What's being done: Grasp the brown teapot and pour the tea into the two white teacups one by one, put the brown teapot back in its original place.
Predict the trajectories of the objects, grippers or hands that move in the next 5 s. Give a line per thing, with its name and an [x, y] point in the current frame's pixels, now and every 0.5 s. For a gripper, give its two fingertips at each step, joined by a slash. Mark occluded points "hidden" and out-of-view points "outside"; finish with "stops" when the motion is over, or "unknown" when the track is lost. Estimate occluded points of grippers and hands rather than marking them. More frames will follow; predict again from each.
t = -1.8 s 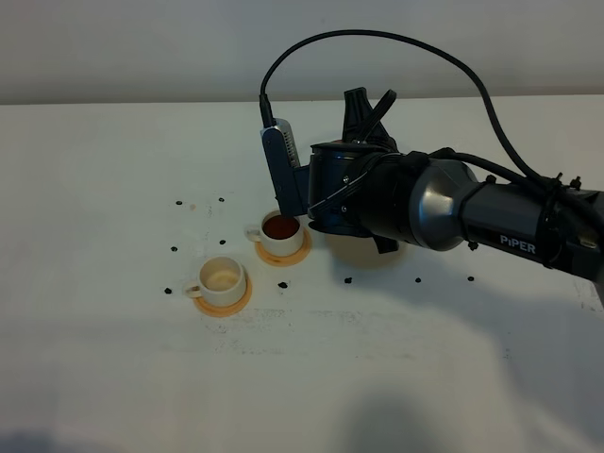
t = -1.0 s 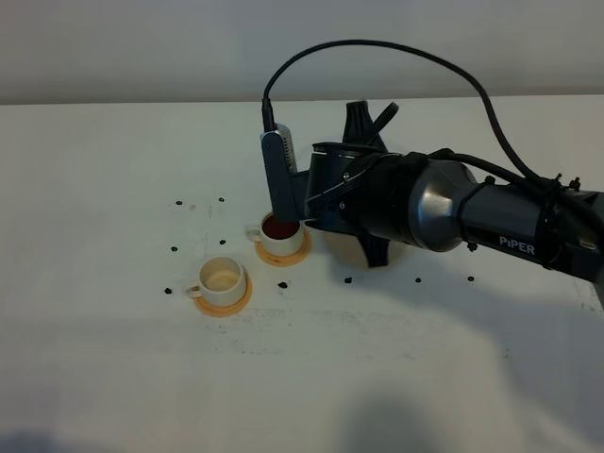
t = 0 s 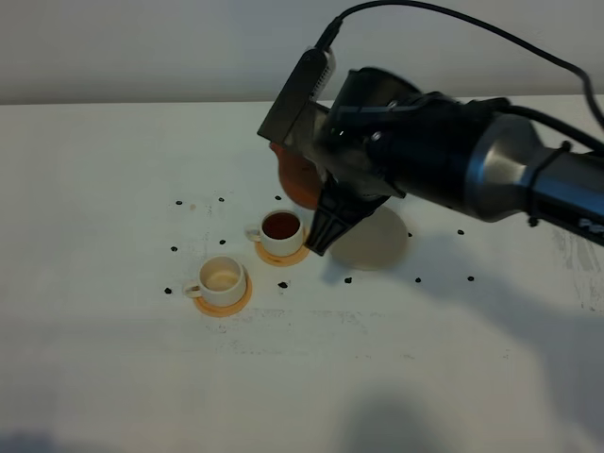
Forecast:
brown teapot: [314, 172] [312, 195] [310, 218] [310, 252] [311, 280] [311, 287] [303, 257] [288, 232] [277, 248] [274, 265] [277, 260]
black robot gripper: [336, 193]/[347, 184] [332, 220]/[344, 212] [329, 247]/[341, 241] [327, 282]/[340, 276] [329, 311]/[341, 305] [330, 317]/[342, 311] [323, 285]/[335, 278] [312, 254]/[322, 245] [305, 263]/[313, 253] [304, 276]/[310, 264] [307, 268]/[312, 256]

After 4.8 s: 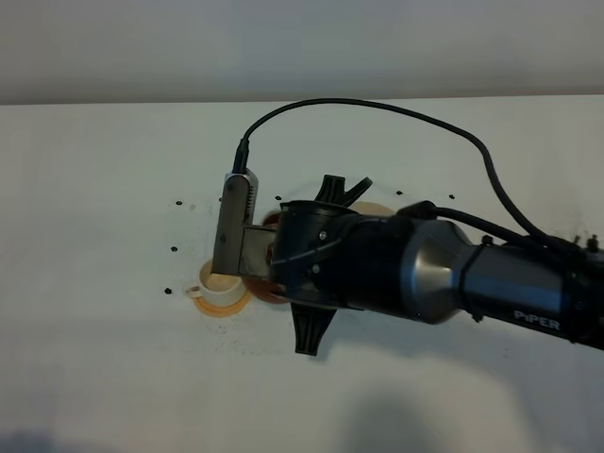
brown teapot: [276, 269] [277, 250] hidden hidden [267, 234] [268, 232] [268, 230] [268, 230] [268, 230] [268, 226] [269, 222]
black robot gripper: [306, 278]/[311, 266] [308, 257]/[313, 245] [304, 247]/[308, 235] [302, 242]/[304, 229] [302, 238]/[303, 226] [303, 236]/[303, 223] [304, 233]/[304, 221] [305, 232]/[304, 219] [305, 231]/[303, 219] [305, 226]/[303, 213] [306, 219]/[303, 207]

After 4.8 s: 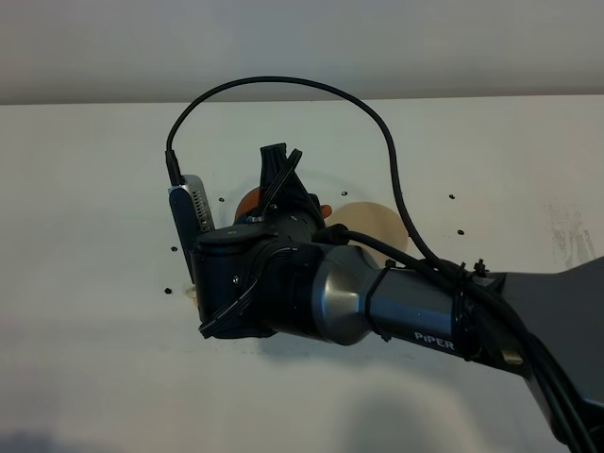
brown teapot: [269, 223] [269, 220] [269, 220] [268, 220] [266, 222] [264, 221] [263, 220] [261, 217] [258, 214] [256, 212] [256, 209]
black robot gripper: [306, 221]/[303, 209] [306, 217]/[303, 205] [306, 217]/[303, 205] [304, 217]/[301, 205] [302, 218]/[298, 205] [300, 216]/[296, 204] [299, 213]/[294, 202] [297, 208]/[291, 197] [294, 204]/[288, 193] [291, 200]/[285, 189] [291, 196]/[284, 185]

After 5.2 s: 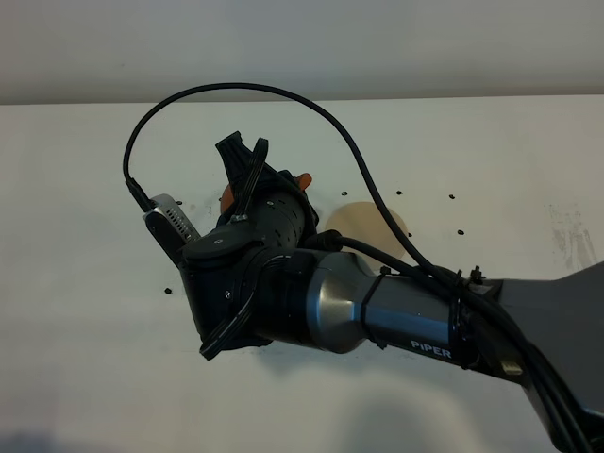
brown teapot: [256, 209] [256, 205] [257, 203] [258, 202] [256, 217] [248, 211] [243, 198] [231, 259] [247, 300] [250, 323] [255, 333]
black robot gripper: [291, 195]/[283, 185] [290, 191]/[282, 180] [291, 188]/[283, 177] [292, 186]/[284, 175] [291, 207]/[285, 196] [283, 215]/[284, 202] [272, 214]/[281, 202] [255, 286]/[267, 277] [268, 329]/[281, 322] [271, 352]/[283, 345] [275, 363]/[288, 356]

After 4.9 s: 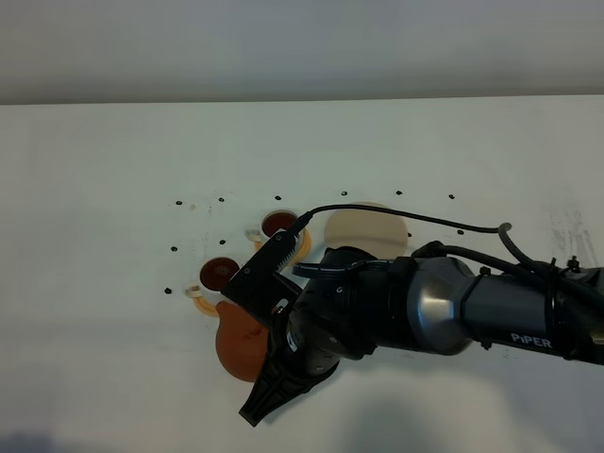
brown teapot: [253, 343] [266, 285] [330, 213] [357, 210] [364, 217] [364, 224] stops
black robot gripper: [274, 372]/[286, 365] [285, 315]/[297, 309] [347, 243]/[359, 238] [370, 240]/[382, 237] [376, 247]/[388, 243] [376, 255]/[388, 251] [376, 257]/[388, 253] [374, 257]/[391, 251] [384, 244]/[408, 236] [423, 210]/[445, 203] [547, 222]/[576, 213]

